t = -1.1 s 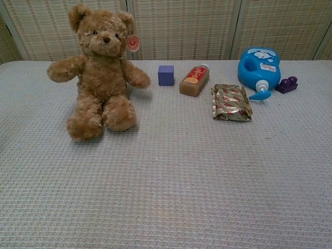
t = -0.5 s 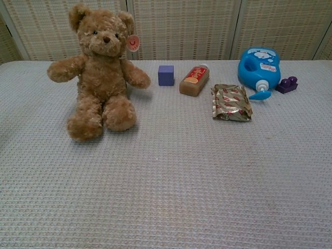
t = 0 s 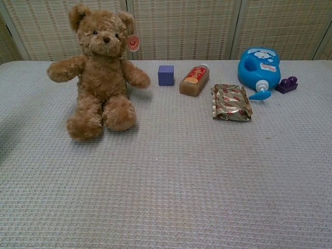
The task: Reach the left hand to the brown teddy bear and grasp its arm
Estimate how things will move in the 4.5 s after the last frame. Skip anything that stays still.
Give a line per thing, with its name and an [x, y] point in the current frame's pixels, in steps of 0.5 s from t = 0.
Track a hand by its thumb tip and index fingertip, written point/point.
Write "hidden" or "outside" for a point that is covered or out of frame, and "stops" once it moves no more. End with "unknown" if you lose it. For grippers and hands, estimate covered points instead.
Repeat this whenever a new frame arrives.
left robot hand: outside [33, 82]/[22, 49] [52, 81]/[38, 53] [59, 78]/[43, 49] [61, 79]/[53, 62] [59, 76]/[53, 59] [60, 78]/[53, 62] [60, 79]/[55, 63] [62, 80]/[57, 65] [49, 79]/[43, 48]

